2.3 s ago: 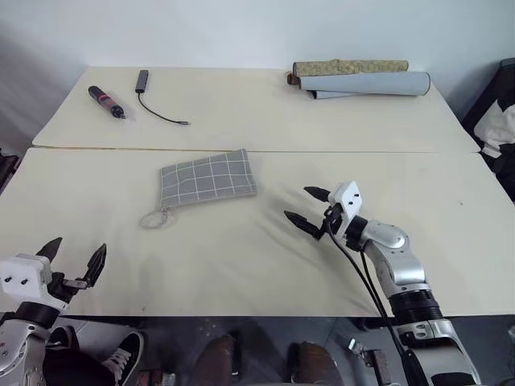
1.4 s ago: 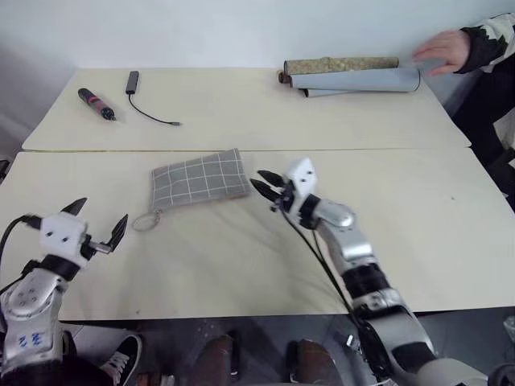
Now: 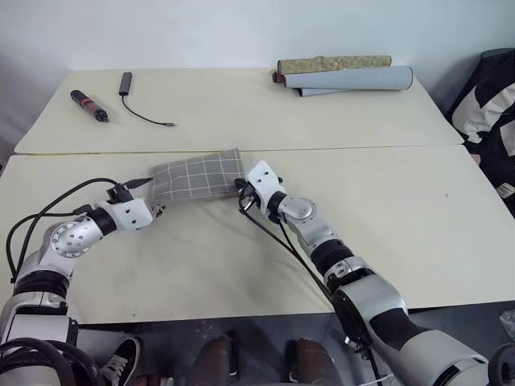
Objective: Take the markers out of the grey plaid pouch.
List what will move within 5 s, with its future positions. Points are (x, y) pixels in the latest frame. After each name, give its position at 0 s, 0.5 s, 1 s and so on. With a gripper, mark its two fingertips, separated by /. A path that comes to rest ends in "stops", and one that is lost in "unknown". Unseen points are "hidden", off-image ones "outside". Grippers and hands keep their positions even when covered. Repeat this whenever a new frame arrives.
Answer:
grey plaid pouch: (199, 178) (206, 178) (230, 186) (240, 190) (237, 185) (237, 190) (239, 192) (244, 196) (241, 200) stops
left gripper: (153, 179)/(164, 207) (169, 193)/(175, 206) (193, 200)/(198, 210) (203, 204)/(208, 213) (195, 185)/(207, 204) (196, 183)/(209, 206) (198, 199)/(207, 207) (199, 204)/(206, 209) (203, 206)/(209, 215) (202, 209)/(209, 221) (201, 214)/(206, 219)
right gripper: (236, 180)/(238, 187) (242, 168)/(236, 181) (257, 182)/(253, 201) (264, 191)/(267, 206) (263, 183)/(267, 192) (270, 183)/(272, 191) (270, 185)/(271, 191) (270, 184)/(268, 200) (270, 191)/(271, 201) stops

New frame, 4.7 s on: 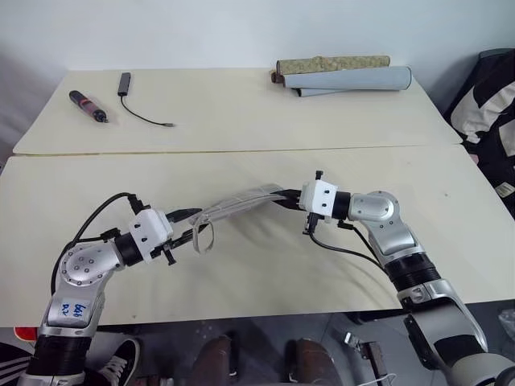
grey plaid pouch: (238, 202) (243, 199) (251, 195) (257, 192) (259, 191) (259, 190) (262, 190) (263, 191) (262, 194) (247, 209) (249, 208)
left gripper: (202, 210)/(209, 223) (205, 214)/(209, 219) (218, 213)/(219, 220) (230, 212)/(228, 220) (233, 211)/(231, 219) (232, 209)/(230, 217) (233, 208)/(230, 216) (234, 208)/(231, 216) (233, 213)/(230, 222) (213, 226)/(210, 235) (206, 224)/(204, 233)
right gripper: (270, 193)/(272, 200) (269, 200)/(269, 209) (266, 219)/(260, 235) (254, 232)/(243, 247) (241, 233)/(235, 240) (255, 233)/(246, 241) (251, 226)/(240, 236) (234, 226)/(229, 230) (254, 227)/(253, 232) (304, 208)/(301, 211) (326, 202)/(320, 209)

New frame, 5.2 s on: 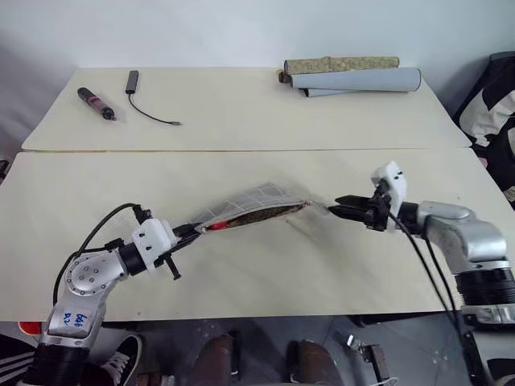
grey plaid pouch: (251, 207) (254, 205) (259, 205) (266, 202) (268, 198) (282, 199) (282, 209) (278, 222) stops
black marker with red cap: (241, 219) (247, 214) (256, 210) (263, 207) (266, 207) (286, 209) hidden hidden hidden hidden (280, 224)
left gripper: (203, 223)/(202, 232) (209, 220)/(210, 228) (217, 215)/(219, 223) (223, 212)/(226, 219) (224, 212)/(231, 217) (248, 217)/(254, 223) (250, 225)/(256, 231) (246, 233)/(251, 239) stops
right gripper: (335, 200)/(327, 208) (312, 193)/(307, 202) (278, 199)/(275, 208) (249, 202)/(249, 212) (248, 198)/(251, 210) (269, 198)/(272, 209) (271, 208)/(275, 219) (268, 220)/(273, 231) (267, 224)/(271, 235) (267, 223)/(270, 232) (266, 221)/(269, 228)

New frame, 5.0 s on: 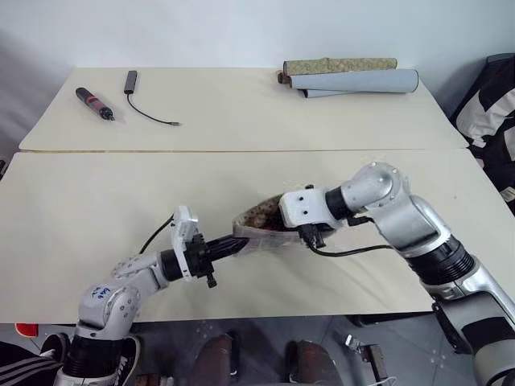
grey plaid pouch: (278, 224) (272, 215) (260, 201) (247, 192) (251, 191) (254, 195) (262, 204) (266, 209) (268, 211) (271, 213) (274, 215)
black marker with red cap: (280, 224) (266, 201) (280, 179) (333, 191) (343, 216) (340, 222) (338, 225) stops
left gripper: (244, 234)/(250, 239) (240, 225)/(246, 231) (226, 215)/(232, 219) (208, 211)/(215, 215) (212, 211)/(219, 216) (219, 211)/(227, 215) (228, 217)/(235, 221) (235, 224)/(241, 229) (239, 228)/(244, 234) (241, 231)/(247, 237) (243, 232)/(249, 238)
right gripper: (266, 221)/(269, 228) (257, 194)/(256, 205) (275, 170)/(272, 185) (327, 179)/(323, 194) (330, 178)/(324, 202) (277, 160)/(274, 177) (256, 187)/(258, 198) (260, 206)/(263, 218) (257, 217)/(262, 228) (256, 222)/(260, 231) (256, 225)/(258, 232)

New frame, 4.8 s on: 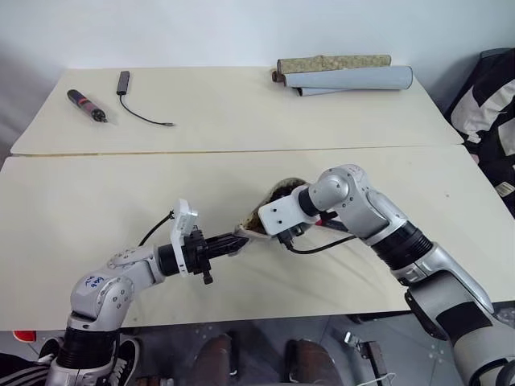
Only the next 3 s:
grey plaid pouch: (274, 215) (273, 213) (258, 198) (229, 166) (211, 179) (209, 180) (215, 181)
green highlighter: hidden hidden (278, 190) (291, 144) (334, 196) stops
left gripper: (243, 232)/(249, 239) (239, 226)/(245, 232) (222, 210)/(228, 215) (192, 189)/(198, 193) (184, 198)/(183, 208) (175, 185)/(199, 216) (102, 229)/(138, 245)
right gripper: (255, 225)/(258, 233) (260, 216)/(262, 225) (271, 182)/(270, 196) (285, 129)/(278, 150) (324, 188)/(322, 200) (320, 159)/(304, 190) (397, 203)/(368, 220)

